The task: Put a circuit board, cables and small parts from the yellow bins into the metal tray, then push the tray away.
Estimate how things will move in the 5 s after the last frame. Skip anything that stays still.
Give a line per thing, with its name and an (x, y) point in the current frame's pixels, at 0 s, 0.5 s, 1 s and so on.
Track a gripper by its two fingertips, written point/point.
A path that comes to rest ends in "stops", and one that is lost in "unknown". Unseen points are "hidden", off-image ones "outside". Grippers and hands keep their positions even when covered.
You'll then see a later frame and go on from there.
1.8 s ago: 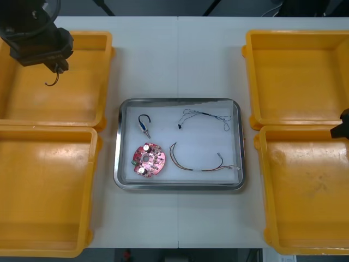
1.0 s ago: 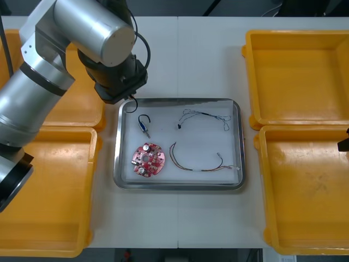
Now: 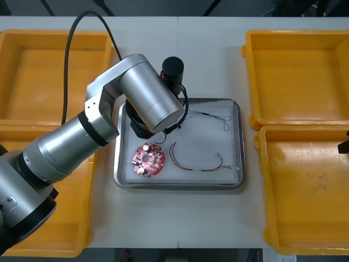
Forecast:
robot's left gripper: (161, 125)/(156, 128) (164, 124)/(158, 128) (168, 120)/(154, 129) (155, 109)/(138, 119) (85, 82)/(63, 83) (39, 79)/(16, 83) (13, 109)/outside (13, 137)/outside (17, 143)/outside stops
robot's right gripper: (339, 150)/outside (339, 150)/outside (339, 150)/outside (339, 150)/outside (339, 150)/outside (336, 154)/outside (303, 150)/(322, 147) (268, 159)/(284, 149) (238, 172)/(249, 156) (201, 180)/(204, 160) (183, 189)/(183, 170)

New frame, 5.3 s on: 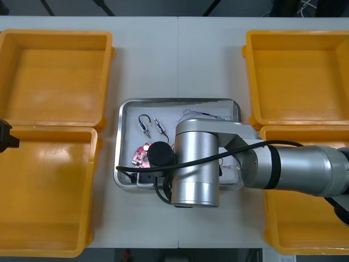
metal plug with black wire: (161, 132) (161, 132) (161, 132) (162, 127) (162, 115) (163, 95) (165, 76) (164, 58) (163, 46) (163, 40) (163, 39)
metal tray: (179, 144) (179, 144) (179, 144) (179, 139) (179, 126) (179, 105) (181, 85) (180, 66) (179, 53) (179, 47) (178, 46)
round red circuit board: (148, 160) (148, 160) (148, 160) (149, 155) (149, 142) (151, 120) (153, 99) (152, 79) (151, 66) (152, 60) (152, 59)
metal plug with hooked black wire: (144, 126) (144, 126) (144, 126) (145, 121) (145, 110) (146, 91) (148, 72) (148, 54) (149, 41) (149, 36) (149, 35)
thin blue cable: (204, 117) (204, 117) (204, 117) (204, 113) (203, 102) (203, 83) (204, 64) (202, 48) (201, 37) (201, 31) (201, 30)
multicoloured cable: (198, 163) (198, 163) (198, 163) (199, 158) (198, 144) (198, 122) (199, 100) (197, 81) (196, 68) (196, 61) (196, 61)
robot's right gripper: (179, 194)/(179, 175) (176, 194)/(176, 175) (178, 192)/(178, 184) (177, 186)/(178, 180) (177, 170)/(177, 165) (180, 145)/(180, 140) (181, 121)/(181, 117) (177, 101)/(177, 97) (175, 85)/(175, 81) (174, 79)/(174, 75) (174, 83)/(175, 67)

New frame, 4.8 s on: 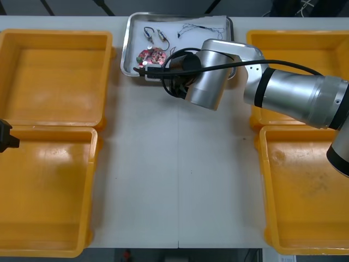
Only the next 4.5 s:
robot's right gripper: (174, 80)/(174, 71) (180, 90)/(181, 73) (200, 94)/(205, 75) (242, 102)/(257, 88) (294, 113)/(313, 106) (335, 129)/outside (337, 138)/outside (333, 141)/outside stops

